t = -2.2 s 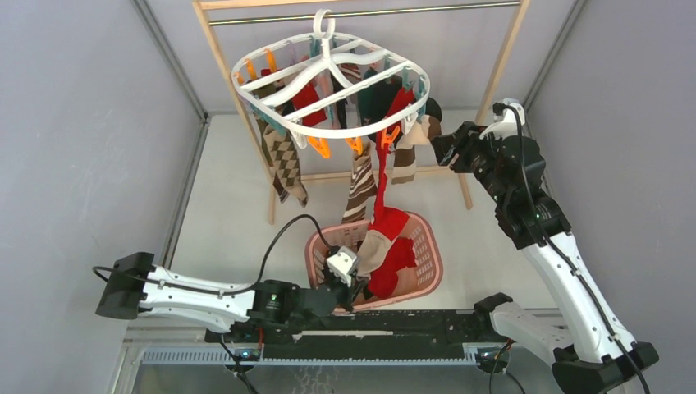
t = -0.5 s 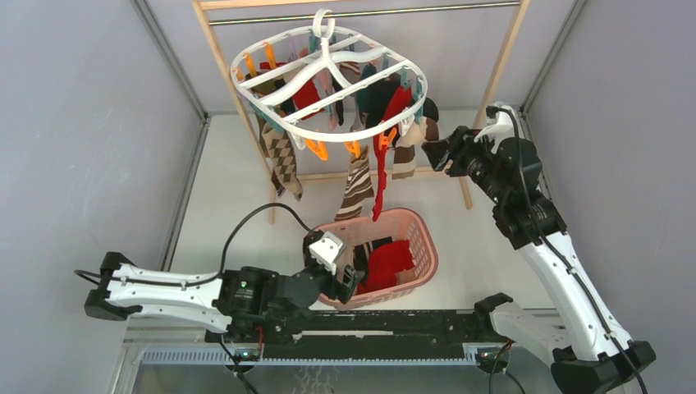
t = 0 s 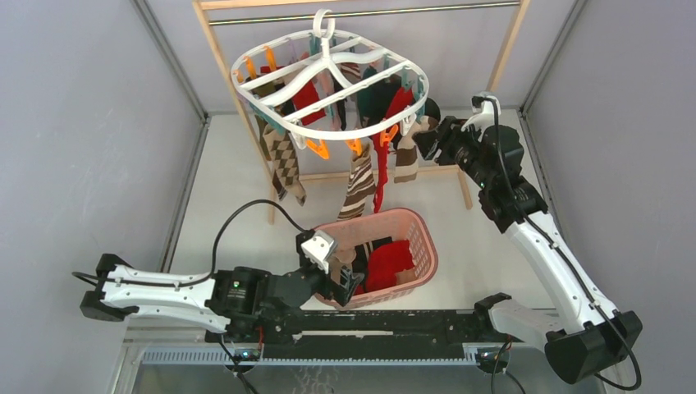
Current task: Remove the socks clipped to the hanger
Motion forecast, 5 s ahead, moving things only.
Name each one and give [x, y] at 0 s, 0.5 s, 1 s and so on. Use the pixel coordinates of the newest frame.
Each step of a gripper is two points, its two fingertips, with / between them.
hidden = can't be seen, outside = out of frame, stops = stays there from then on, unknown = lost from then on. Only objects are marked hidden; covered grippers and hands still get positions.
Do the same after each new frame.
cream and brown striped sock: [409, 147] [419, 143] [421, 153] [423, 164] [405, 172] [382, 178] [372, 181] [367, 182] [354, 183] [357, 188] [356, 192]
dark grey sock: [428, 115] [430, 112] [418, 128] [407, 143] [402, 148] [398, 149] [397, 150] [393, 150] [393, 150] [391, 157] [388, 160]
robot's left gripper: [334, 252]/[362, 273] [337, 253]/[366, 276] [340, 229]/[373, 252] [299, 208]/[332, 222] [327, 209]/[360, 230] [342, 204]/[375, 227] [347, 188]/[384, 205] [355, 187]/[355, 187] [343, 187]/[343, 187] [343, 192]/[343, 192] [343, 193]/[343, 193]
robot's right gripper: [416, 134]/[432, 134] [429, 127]/[429, 127] [419, 141]/[419, 141] [422, 154]/[422, 154] [403, 162]/[403, 162] [380, 175]/[380, 175] [370, 179]/[370, 179] [370, 180]/[370, 180] [365, 179]/[370, 177] [379, 169]/[393, 163] [368, 162]/[389, 150]

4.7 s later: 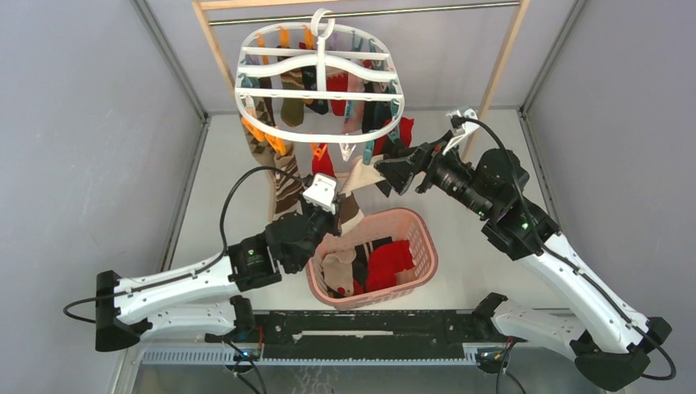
cream and brown striped sock: [357, 192] [356, 193] [356, 193] [357, 191] [358, 193] [360, 215] [362, 240] [364, 250] [373, 258] [374, 263] [374, 265]
dark grey sock: [388, 162] [387, 158] [387, 156] [388, 155] [387, 153] [393, 148] [401, 143] [404, 143] [405, 144] [409, 144] [399, 147]
robot's left gripper: [343, 193]/[343, 193] [344, 194]/[344, 194] [346, 194]/[346, 194] [345, 194]/[345, 194] [343, 193]/[343, 193] [342, 208]/[342, 208] [359, 230]/[359, 230] [358, 239]/[362, 242] [343, 238]/[371, 256] [342, 241]/[369, 260] [341, 243]/[369, 264]
robot's right gripper: [377, 162]/[399, 151] [361, 162]/[381, 149] [360, 150]/[377, 139] [362, 144]/[373, 136] [368, 138]/[368, 138] [366, 140]/[375, 134] [366, 150]/[383, 139] [390, 154]/[409, 143] [424, 142]/[445, 136] [429, 130]/[446, 124] [409, 137]/[424, 129]

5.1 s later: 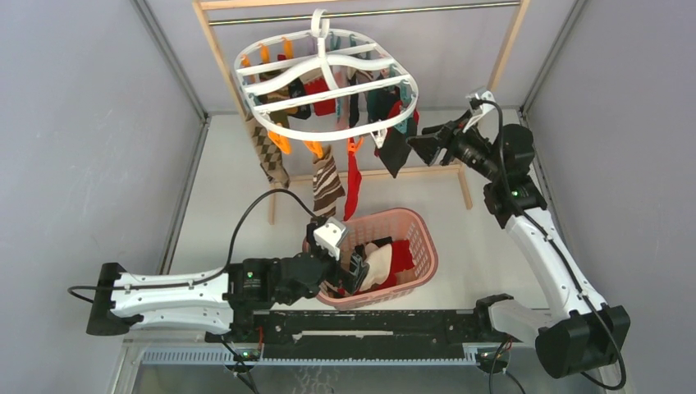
white clip hanger: [326, 83] [324, 84] [323, 83] [326, 84] [326, 83] [329, 83] [329, 84] [333, 83] [343, 84] [362, 81] [359, 83]
dark grey sock: [398, 147] [394, 156] [395, 151] [403, 151] [405, 145] [409, 139] [411, 135] [420, 124] [450, 122] [457, 129] [421, 158]
robot's right gripper: [407, 139]/[422, 130] [390, 146]/[405, 137] [396, 140]/[396, 140] [432, 128]/[432, 128] [427, 135]/[450, 131] [410, 146]/[436, 136] [406, 126]/[427, 118] [427, 114]/[427, 114] [458, 108]/[458, 108] [471, 113]/[471, 113] [432, 148]/[432, 148]

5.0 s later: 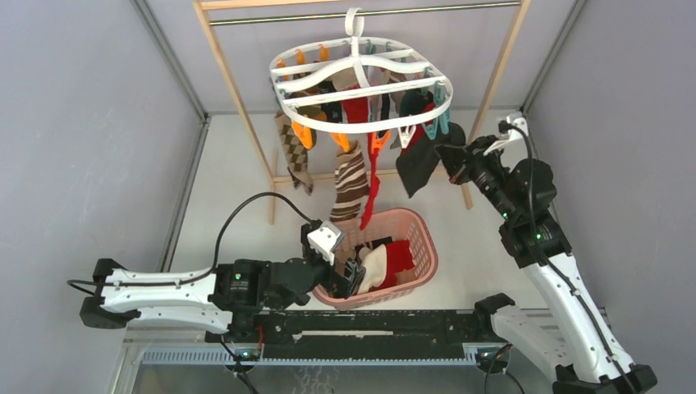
white clip hanger: [361, 83] [347, 84] [342, 83] [338, 82] stops
cream and brown striped sock: [371, 268] [370, 266] [369, 262] [369, 262] [382, 269] [393, 272] stops
dark grey sock: [426, 156] [395, 172] [386, 178] [379, 184] [379, 185] [377, 186] [366, 191] [353, 196] [347, 193] [341, 190] [336, 190]
robot's left gripper: [337, 244]/[365, 267] [336, 235]/[366, 258] [331, 214]/[365, 236] [336, 225]/[364, 251] [348, 245]/[369, 270] [340, 226]/[363, 252] [345, 215]/[369, 245] [334, 195]/[364, 219] [341, 198]/[341, 198] [328, 197]/[328, 197] [323, 198]/[323, 198]
robot's right gripper: [437, 145]/[437, 145] [385, 177]/[385, 177] [364, 180]/[364, 180] [365, 182]/[365, 182] [367, 184]/[367, 184] [367, 186]/[367, 186] [352, 197]/[352, 197] [343, 202]/[343, 202] [342, 204]/[342, 204] [375, 195]/[387, 187] [405, 182]/[415, 179]

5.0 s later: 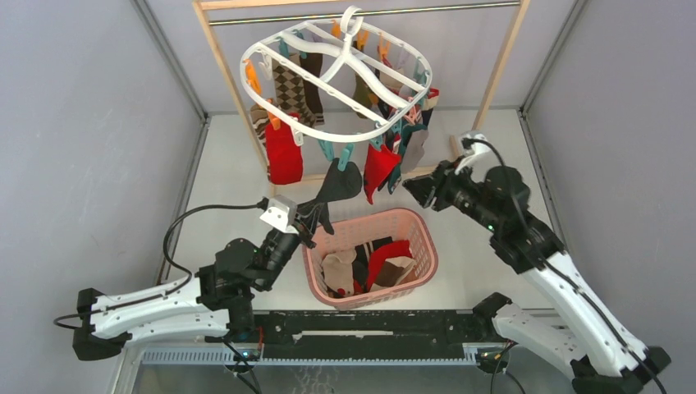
dark grey sock: [336, 190] [335, 190] [329, 190] [328, 189] [349, 180] [361, 179] [361, 183] [341, 182] [334, 177] [329, 174] [327, 173]
navy patterned sock: [395, 162] [394, 161] [395, 160] [400, 160] [400, 172] [395, 183] [388, 188] [371, 195] [362, 196] [357, 197] [355, 198]
robot's left gripper: [323, 198]/[323, 198] [323, 200]/[323, 200] [318, 198]/[318, 198] [315, 198]/[315, 198] [311, 196]/[320, 201] [309, 196]/[333, 211] [339, 216]/[362, 239] [344, 211]/[374, 239] [340, 212]/[372, 235] [352, 212]/[352, 213] [347, 213]/[347, 213]
robot's right gripper: [404, 182]/[414, 179] [376, 174]/[390, 170] [380, 159]/[397, 159] [394, 154]/[394, 154] [404, 158]/[404, 158] [395, 179]/[395, 179] [382, 186]/[382, 186] [364, 195]/[364, 195] [358, 201]/[358, 201] [354, 205]/[354, 205] [353, 210]/[357, 207]

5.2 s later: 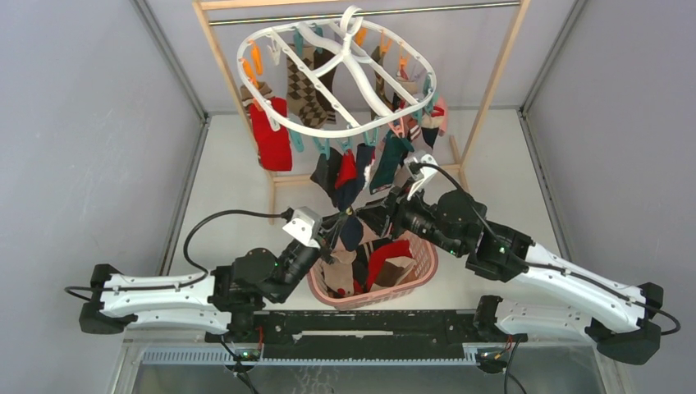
dark grey sock: [326, 173] [329, 172] [329, 172] [328, 172] [328, 173] [324, 174] [324, 174] [324, 175] [325, 175] [334, 177] [341, 177]
navy patterned sock: [355, 198] [355, 196] [355, 194] [355, 194] [353, 199] [346, 220] [356, 235] [358, 259] [353, 261] [350, 263] [348, 264]
robot's left gripper: [346, 213]/[346, 213] [348, 211]/[348, 211] [349, 208]/[349, 208] [349, 209]/[349, 209] [348, 208]/[348, 208] [347, 212]/[347, 212] [355, 231]/[355, 231] [355, 252]/[363, 258] [341, 245]/[369, 262] stops
robot's right gripper: [357, 211]/[366, 205] [385, 175]/[403, 168] [377, 146]/[400, 140] [368, 135]/[391, 128] [367, 133]/[384, 128] [374, 128]/[374, 128] [373, 129]/[373, 129] [371, 130]/[371, 130] [367, 132]/[375, 130] [375, 142]/[393, 136] [413, 152]/[431, 149]

